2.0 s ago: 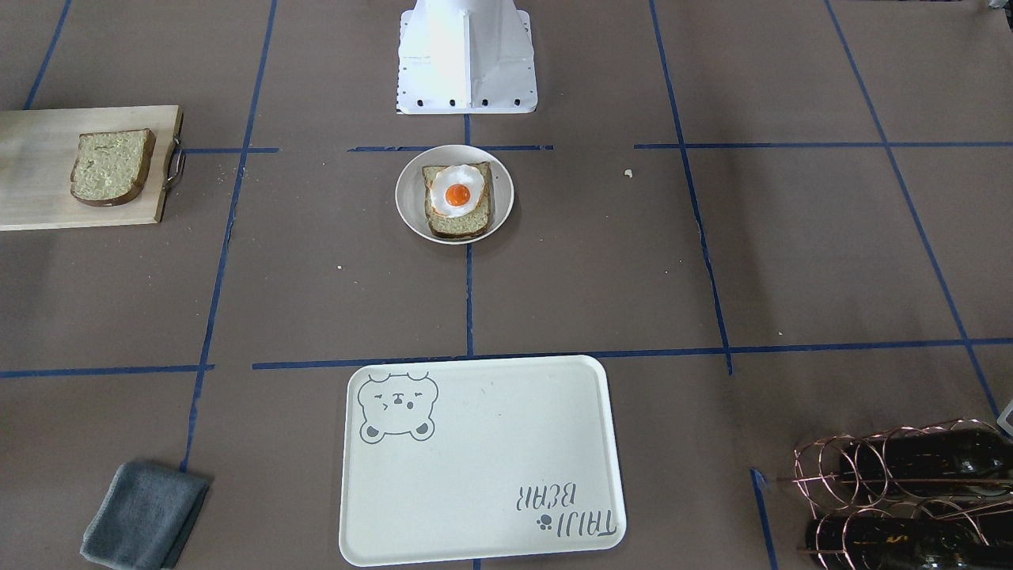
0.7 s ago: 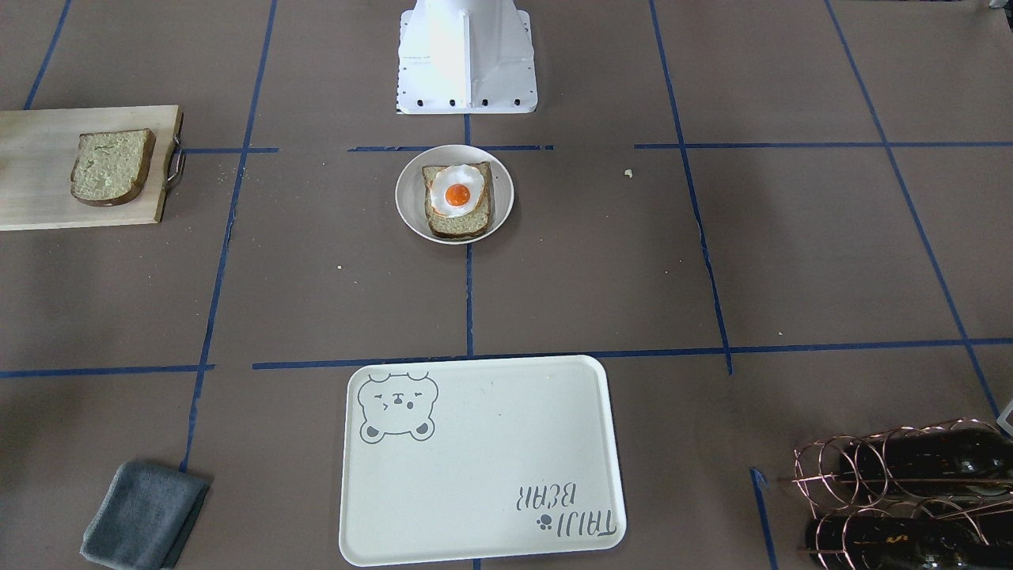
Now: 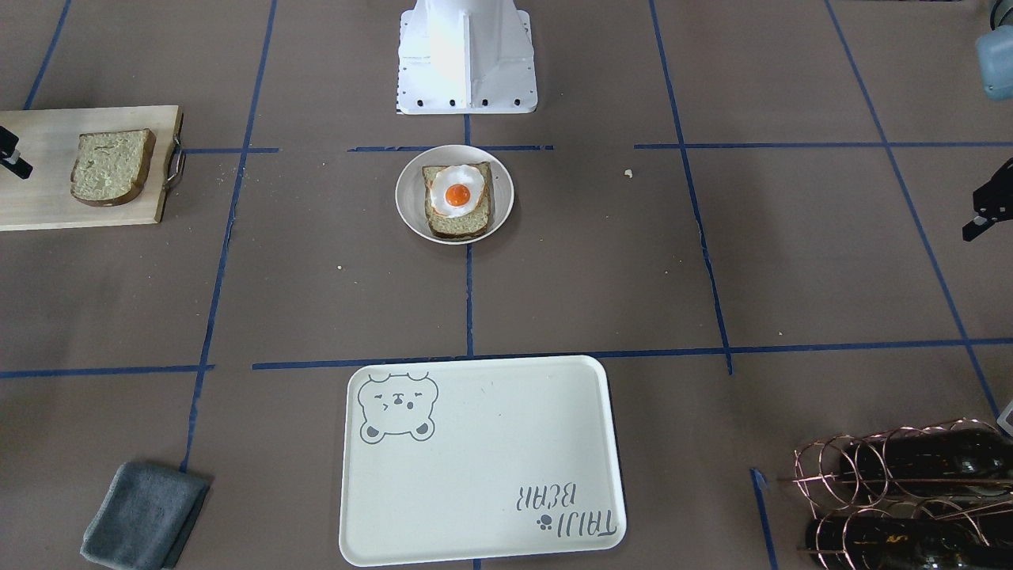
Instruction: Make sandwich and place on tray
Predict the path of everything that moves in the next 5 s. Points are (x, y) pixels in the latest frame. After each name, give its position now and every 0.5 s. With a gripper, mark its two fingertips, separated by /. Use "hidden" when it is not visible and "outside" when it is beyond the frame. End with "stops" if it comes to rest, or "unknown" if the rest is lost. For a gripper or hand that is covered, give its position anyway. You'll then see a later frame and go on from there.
plain bread slice: (112, 166) (112, 166) (112, 166) (113, 166) (114, 165) (115, 165) (142, 156) (186, 141) (309, 151) (418, 164) (435, 174)
robot's left gripper: outside/(968, 236) (965, 276)/(900, 236) (886, 271)/(828, 232) (853, 275)/(794, 240) stops
robot's right gripper: (29, 175)/outside (60, 162)/(7, 170) (92, 161)/(39, 167) (95, 163)/(47, 168) (97, 164)/(63, 168) (86, 166)/(81, 167) (103, 158)/(99, 158) (153, 135)/(151, 136) (272, 150)/(269, 151) (403, 162)/(400, 163) (435, 182)/(432, 183)

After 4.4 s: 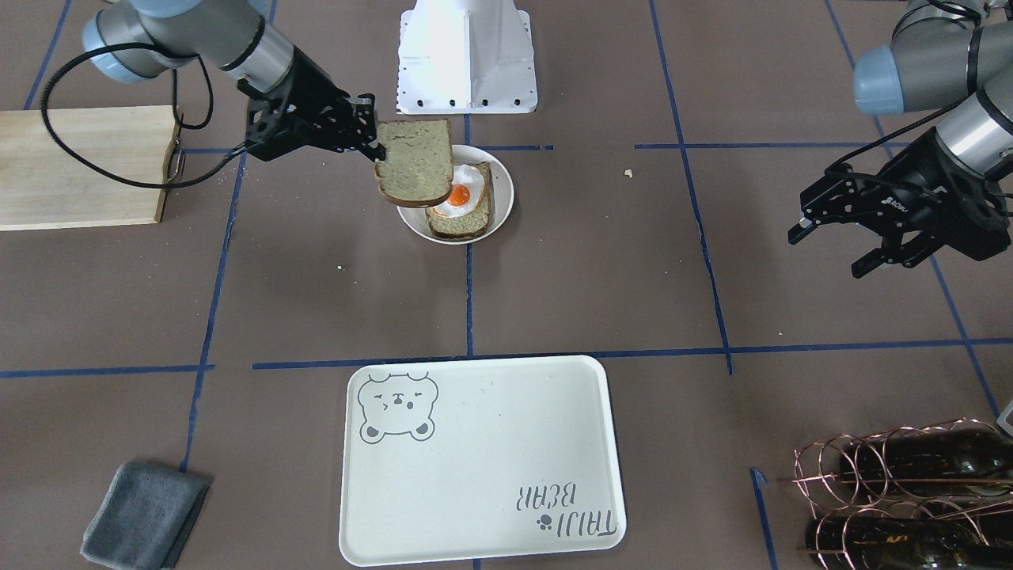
plain bread slice: (415, 161) (431, 172) (448, 183) (457, 188) (457, 188) (457, 188) (457, 188) (457, 187) (454, 185) (452, 183) (445, 182)
robot's left gripper: (851, 272)/(793, 240) (852, 273)/(794, 242) (852, 274)/(794, 243) (821, 275)/(763, 248) (717, 258)/(661, 239) (613, 228)/(561, 217) (553, 198)/(517, 194) (530, 195)/(505, 192) (519, 194)/(503, 192) (513, 193)/(504, 192) (499, 189)/(496, 189)
robot's right gripper: (386, 159)/(383, 161) (434, 181)/(431, 182) (432, 184)/(430, 184) (433, 184)/(407, 188) (393, 197)/(338, 199) (318, 225)/(255, 231) (244, 243)/(176, 253) (212, 246)/(142, 258) (205, 248)/(135, 259) (204, 248)/(133, 259) (189, 245)/(117, 256)

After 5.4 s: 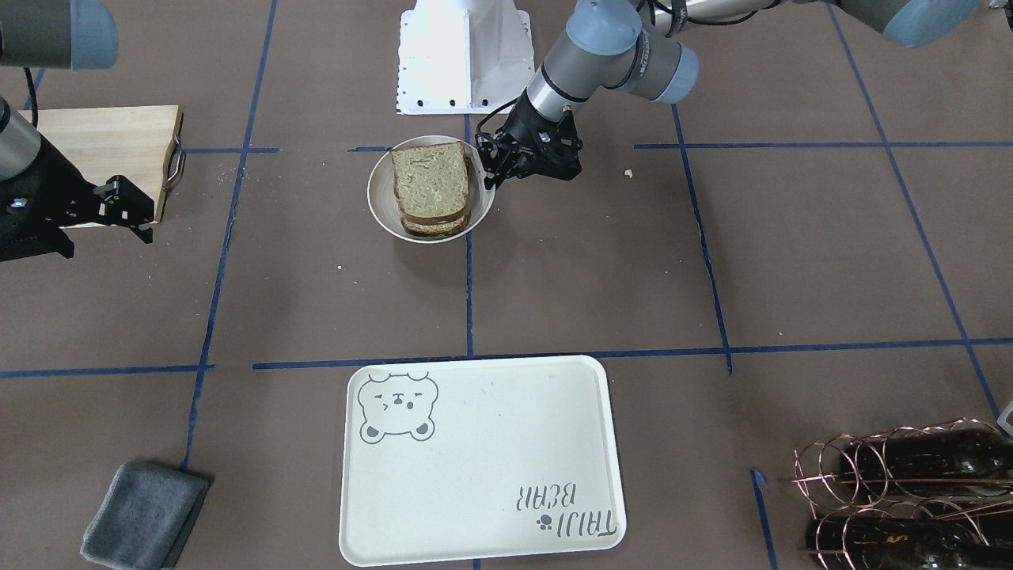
plain bread slice: (431, 182) (448, 258) (465, 333) (482, 409) (487, 438) (489, 450) stops
white round plate: (431, 188) (448, 263) (465, 339) (482, 414) (486, 442) (488, 454) stops
bread slice with egg topping: (434, 196) (450, 269) (467, 341) (484, 414) (488, 442) (489, 454) stops
robot's left gripper: (490, 188)/(487, 188) (502, 218)/(500, 218) (500, 305)/(498, 307) (529, 369)/(527, 371) (539, 394)/(537, 396) (538, 391)/(522, 407) (583, 342)/(539, 365) (682, 302)/(622, 306) (835, 296)/(764, 283) outside/(960, 268) outside
robot's right gripper: (147, 238)/(74, 251) (56, 231)/outside outside outside outside outside outside outside outside outside outside

